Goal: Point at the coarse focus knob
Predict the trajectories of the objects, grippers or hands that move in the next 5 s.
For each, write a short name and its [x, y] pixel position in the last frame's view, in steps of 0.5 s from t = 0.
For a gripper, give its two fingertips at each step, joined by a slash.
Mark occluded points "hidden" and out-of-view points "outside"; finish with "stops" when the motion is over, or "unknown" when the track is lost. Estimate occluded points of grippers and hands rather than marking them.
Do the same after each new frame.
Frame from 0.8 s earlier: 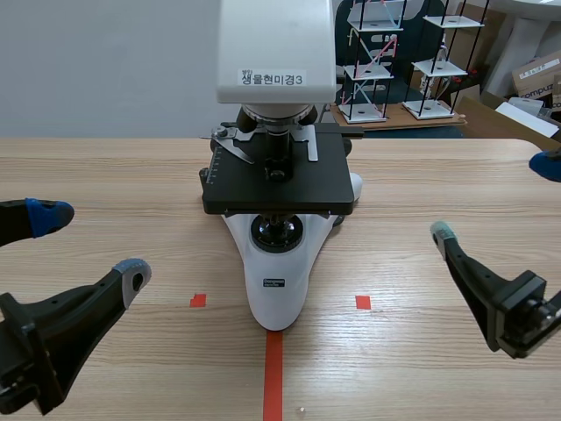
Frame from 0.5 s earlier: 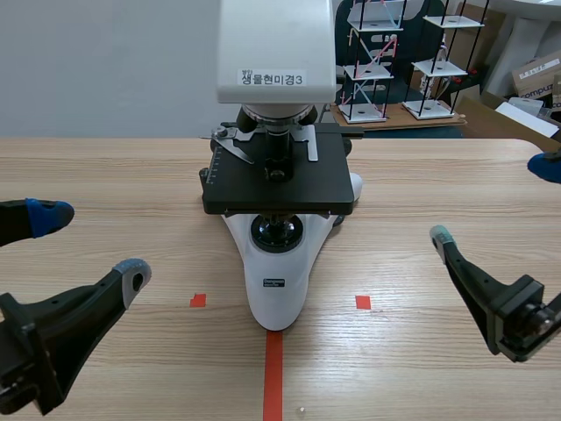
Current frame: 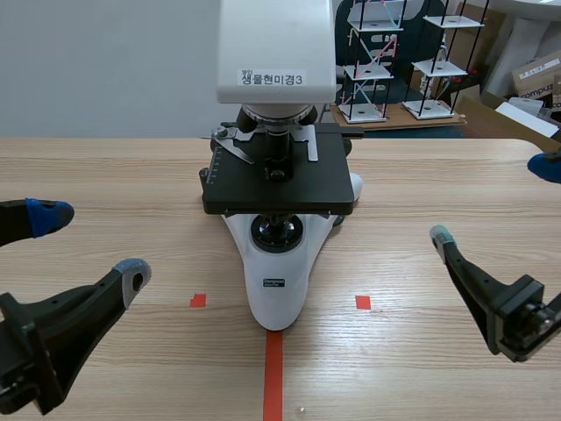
robot's right gripper: [444, 243]/[535, 173] [459, 208]/[525, 153] [516, 83]/[516, 82] [446, 45]/[446, 44] [397, 44]/[397, 43] [370, 62]/[371, 61] [380, 60]/[380, 59] stops

